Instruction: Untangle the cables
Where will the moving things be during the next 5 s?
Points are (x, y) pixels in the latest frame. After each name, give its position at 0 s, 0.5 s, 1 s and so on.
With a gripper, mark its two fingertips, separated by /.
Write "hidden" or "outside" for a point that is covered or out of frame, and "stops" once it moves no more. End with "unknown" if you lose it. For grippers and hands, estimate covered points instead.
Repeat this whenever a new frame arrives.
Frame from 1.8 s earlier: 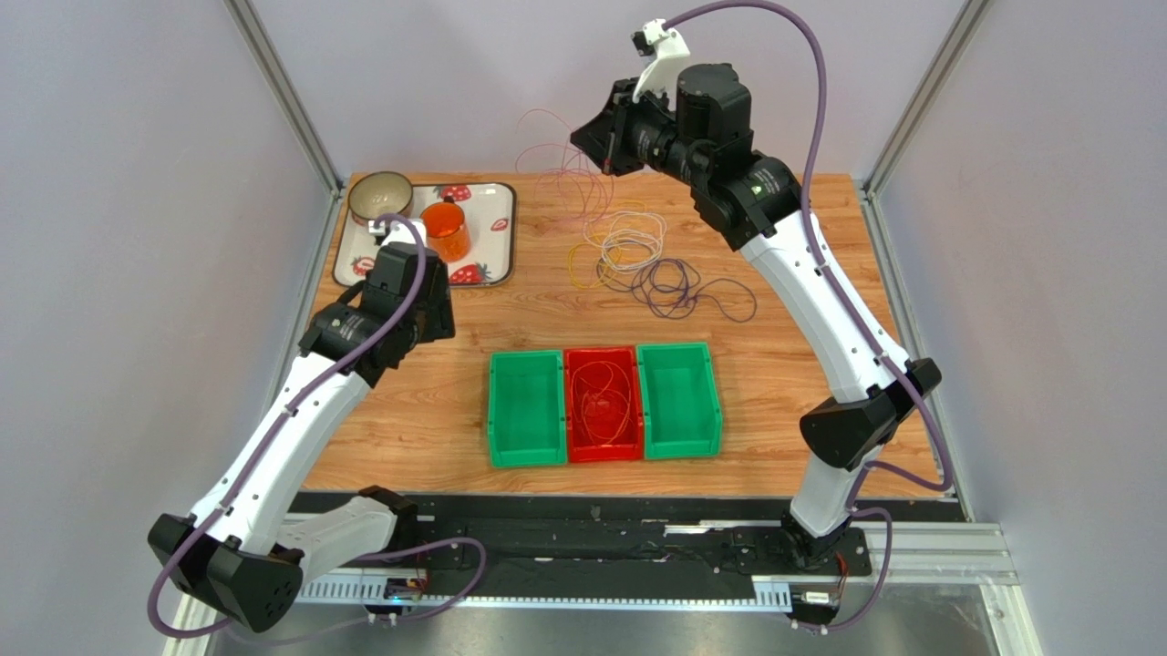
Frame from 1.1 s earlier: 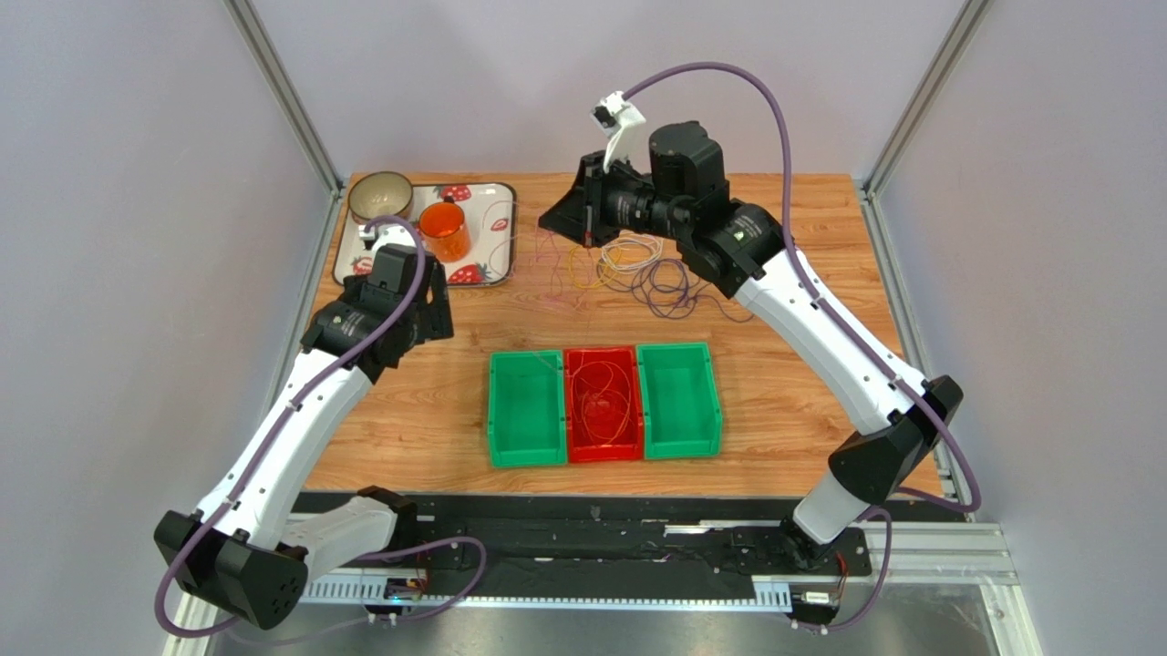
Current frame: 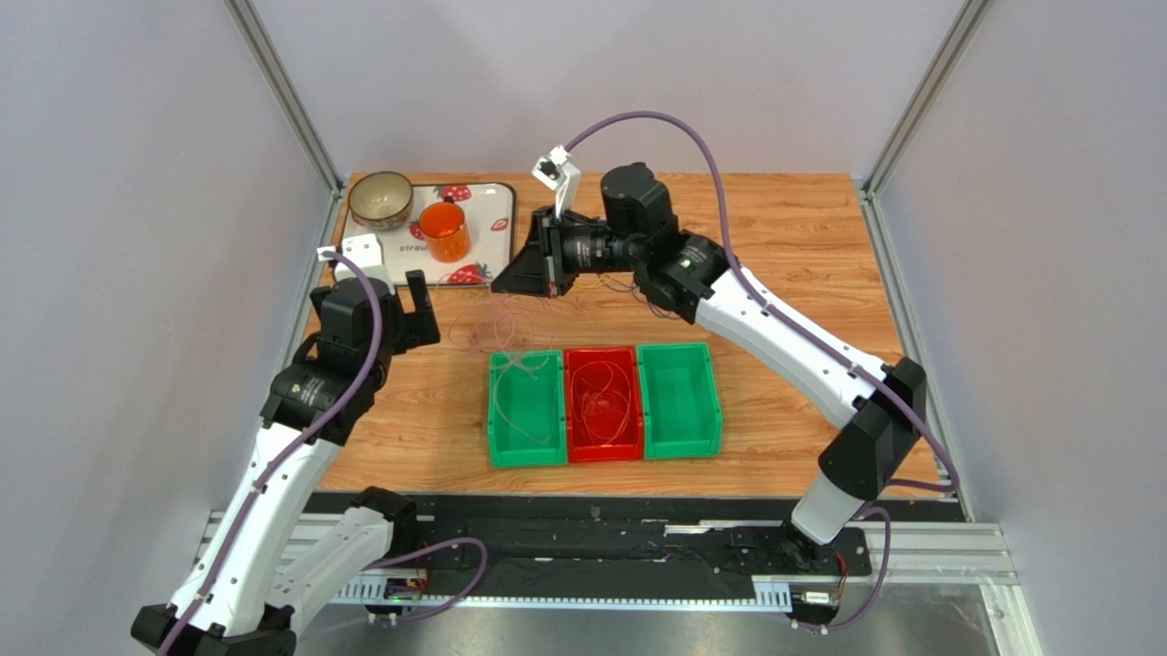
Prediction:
thin pink cable: (518, 350) (525, 373) (534, 393) (532, 404) stops
robot's left gripper: (364, 319)/(422, 309) (369, 319)/(427, 310) (392, 317)/(448, 310) (395, 317)/(450, 311) (399, 318)/(454, 312) (401, 318)/(455, 313) (401, 318)/(455, 313) (406, 319)/(460, 314) (432, 306)/(484, 300) (512, 246)/(559, 243) (563, 261)/(602, 276)
robot's right gripper: (493, 284)/(493, 284) (505, 325)/(506, 325) (524, 355)/(524, 355) (529, 374)/(529, 374) (546, 372)/(546, 371) (513, 383)/(531, 374) (524, 366)/(545, 355) (566, 340)/(586, 332) (613, 291)/(629, 288) (621, 304)/(657, 302) (646, 295)/(682, 297)

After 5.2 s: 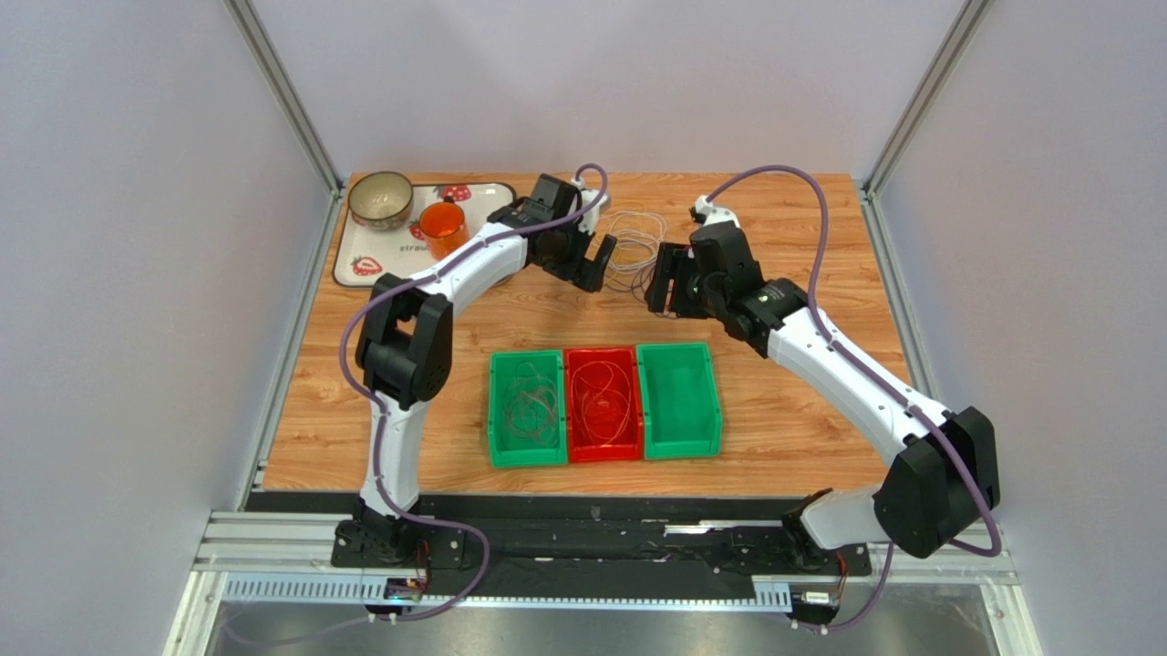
yellow cable: (594, 261) (594, 261) (594, 261) (594, 260) (592, 257) (586, 237) (578, 198) (559, 139) (531, 145) (586, 235) (597, 321)
robot's left gripper: (564, 269)/(600, 288) (578, 267)/(609, 291) (583, 274)/(610, 297) (596, 289)/(596, 289) (592, 273)/(592, 273) (585, 215)/(585, 215) (576, 167)/(576, 167) (539, 68)/(539, 68) (531, 143)/(531, 143) (550, 208)/(550, 208) (584, 286)/(584, 286)
robot's right gripper: (647, 295)/(684, 298) (647, 300)/(682, 303) (646, 300)/(680, 303) (645, 301)/(679, 304) (647, 301)/(680, 304) (648, 297)/(681, 300) (650, 293)/(683, 297) (651, 282)/(685, 286) (656, 273)/(689, 279) (668, 264)/(702, 271) (698, 249)/(732, 260)

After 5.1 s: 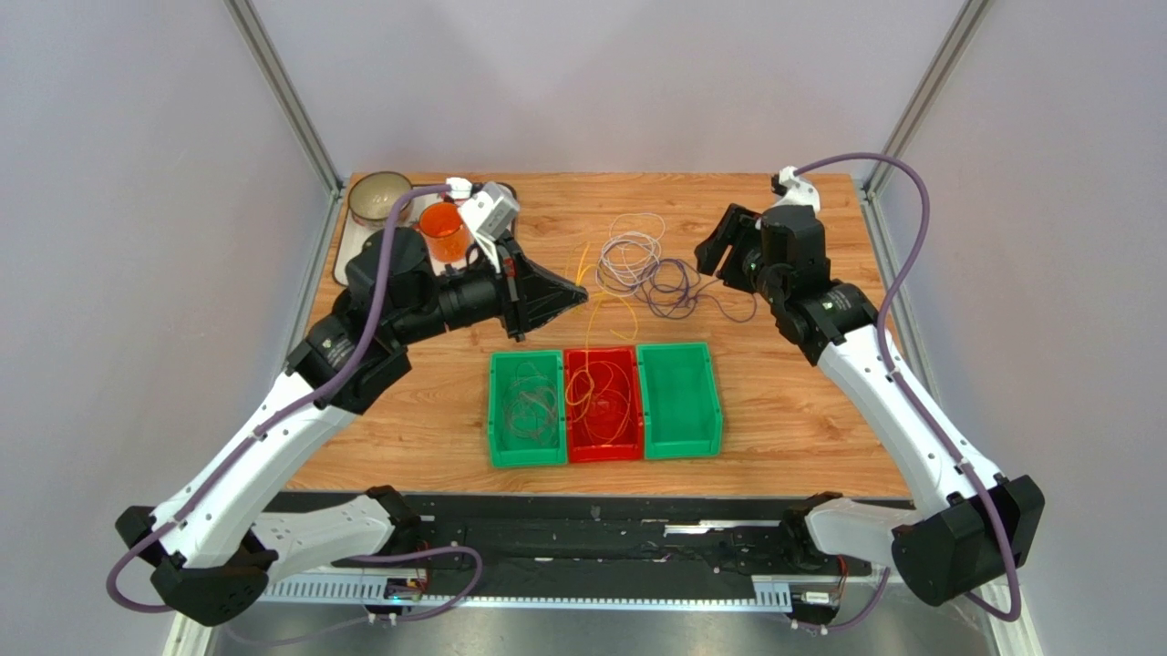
yellow cable: (598, 333) (606, 357) (604, 380) (605, 390) (611, 401) (616, 407) (616, 407) (612, 404) (608, 403) stops
robot's left gripper: (588, 292)/(588, 292) (613, 304)/(613, 304) (608, 323)/(608, 323) (600, 351)/(600, 351) (607, 380)/(607, 380) (609, 392)/(609, 392) (593, 392)/(610, 394) (569, 358)/(591, 362) (512, 341)/(535, 345) (479, 343)/(500, 347) (477, 347)/(495, 351)
robot's right gripper: (699, 249)/(733, 260) (700, 251)/(733, 261) (695, 259)/(727, 269) (691, 260)/(723, 269) (688, 264)/(719, 273) (680, 270)/(711, 278) (667, 278)/(693, 285) (652, 337)/(672, 341) (636, 399)/(657, 398) (644, 414)/(647, 413) (619, 397)/(619, 397)

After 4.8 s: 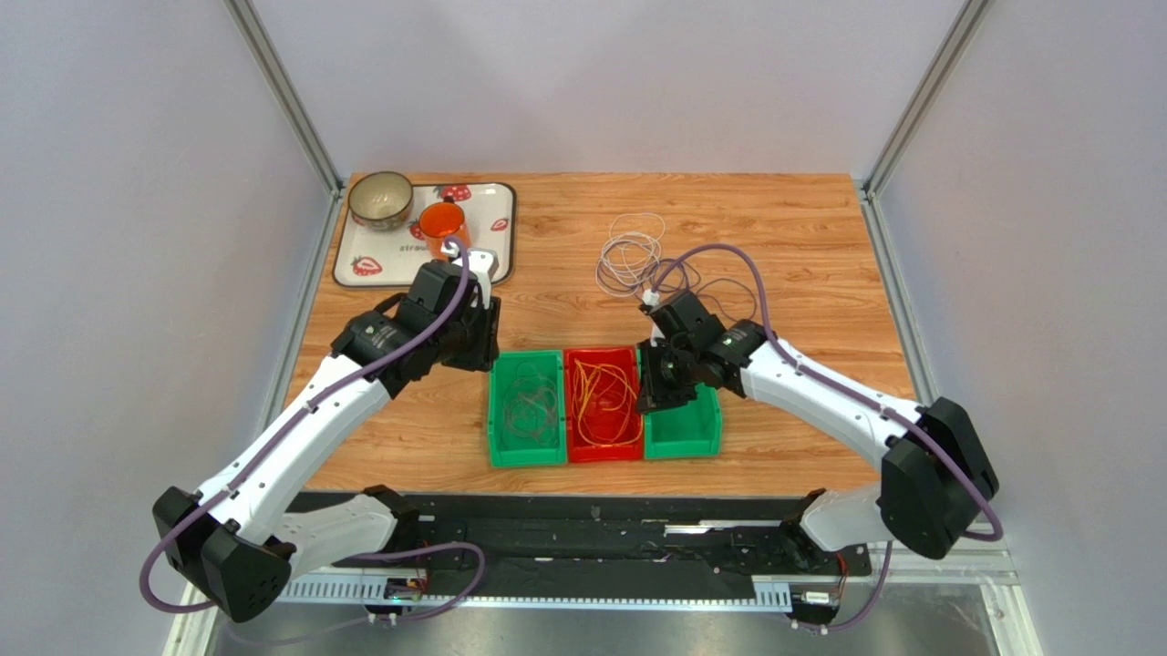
robot's right gripper: (637, 410)/(638, 409) (604, 393)/(605, 393) (615, 393)/(637, 389) (622, 319)/(651, 313) (633, 261)/(659, 260) (670, 252)/(693, 252) (705, 274)/(727, 276) (699, 297)/(721, 299) (707, 299)/(731, 302) (715, 301)/(720, 302) (713, 277)/(714, 277)

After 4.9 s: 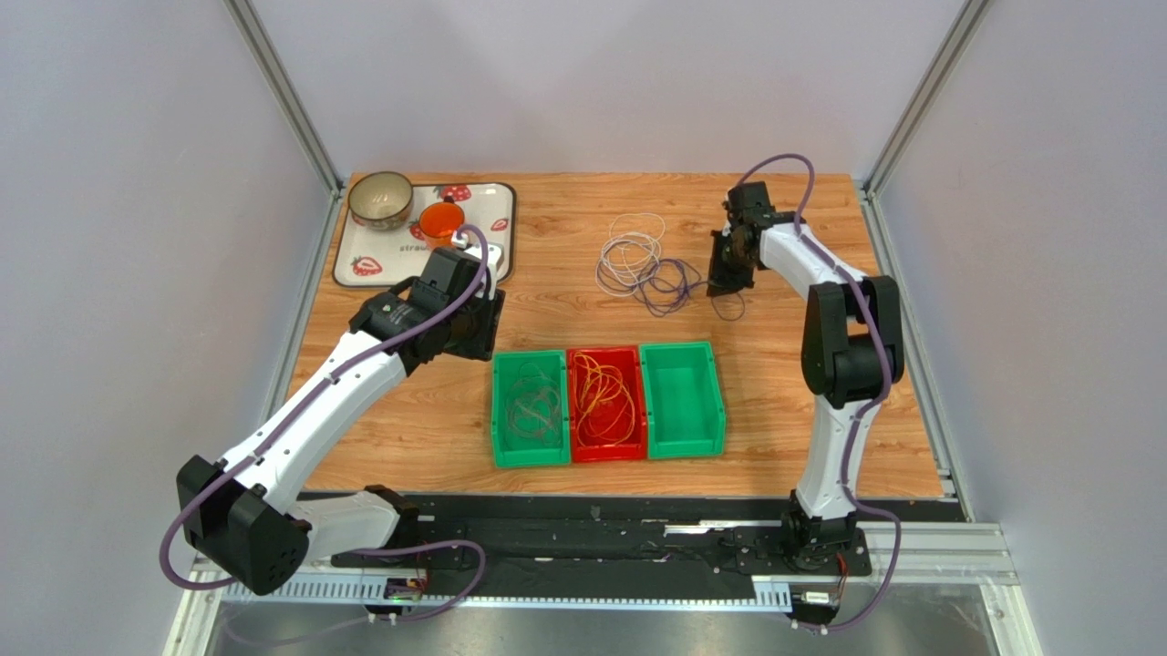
knotted blue cable: (709, 292) (708, 230) (707, 175) (737, 148) (714, 157) (712, 189) (709, 227) (712, 236) (733, 187) (723, 192) (721, 187)
dark purple cable: (662, 288) (662, 276) (663, 273) (684, 306) (667, 316) (665, 317) (670, 318) (672, 316) (658, 321) (649, 328) (648, 328)
robot's left gripper: (470, 340)/(492, 345) (471, 340)/(491, 345) (470, 339)/(491, 344) (470, 339)/(490, 343) (469, 338)/(491, 344) (521, 327)/(549, 333) (618, 286)/(639, 290) (643, 273)/(663, 277) (656, 276)/(675, 282) (668, 300)/(684, 309) (650, 286)/(666, 299)
robot's right gripper: (711, 292)/(711, 293) (723, 201)/(724, 201) (733, 146)/(734, 146) (764, 77)/(764, 77) (743, 101)/(743, 101) (725, 136)/(726, 136) (703, 215)/(704, 215) (722, 216)/(722, 216) (771, 146)/(772, 146) (753, 156)/(753, 156) (748, 150)/(749, 150)

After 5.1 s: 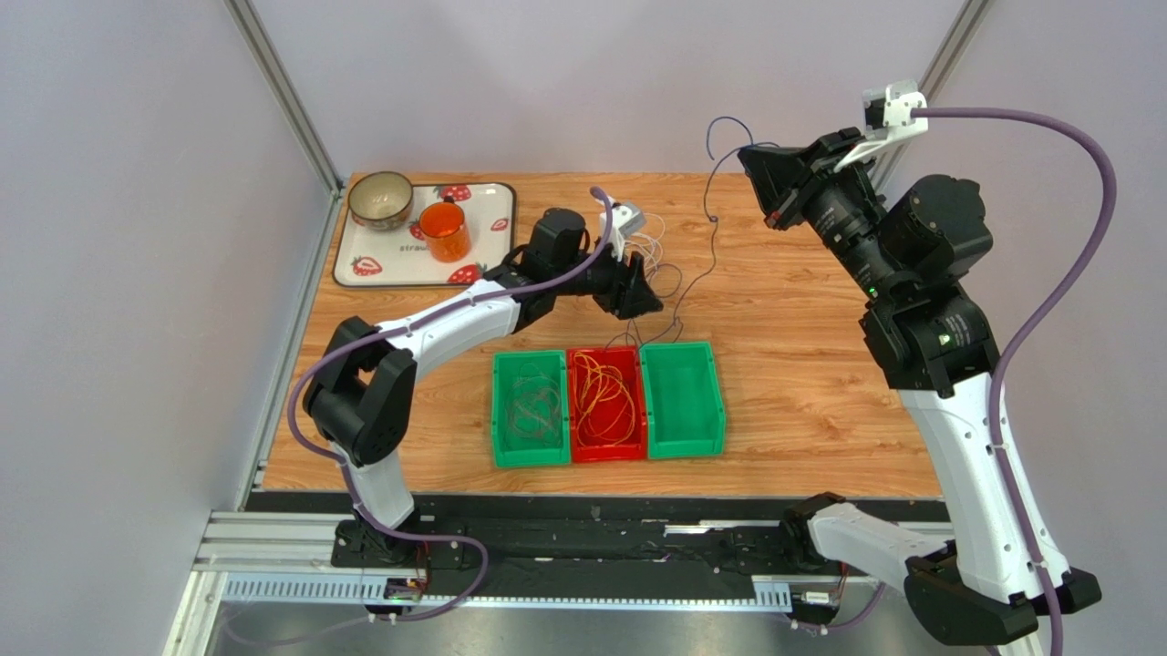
knotted blue cable: (720, 186) (721, 185) (724, 184) (706, 201) (734, 204) (761, 199) (790, 199) (801, 205) (802, 206) (789, 214) (776, 210)
dark purple cable: (647, 328) (647, 329) (647, 328) (669, 317) (702, 335) (690, 331) (690, 351) (689, 379) (691, 386) (681, 385) (679, 393)
robot's left gripper: (649, 293)/(664, 307) (658, 333)/(668, 347) (673, 330)/(673, 330) (704, 288)/(704, 288) (716, 269)/(716, 269) (711, 282)/(711, 282) (709, 313)/(709, 313) (711, 338)/(711, 338) (681, 353)/(681, 353) (668, 338)/(668, 338) (673, 356)/(673, 356)
robot's right gripper: (747, 148)/(747, 148) (744, 147)/(745, 147) (747, 146)/(748, 146) (729, 173)/(730, 173) (755, 168)/(756, 169) (795, 158)/(796, 158) (820, 155)/(821, 155) (846, 155)/(847, 155) (838, 162)/(838, 162) (827, 164)/(828, 164) (814, 164)/(815, 165)

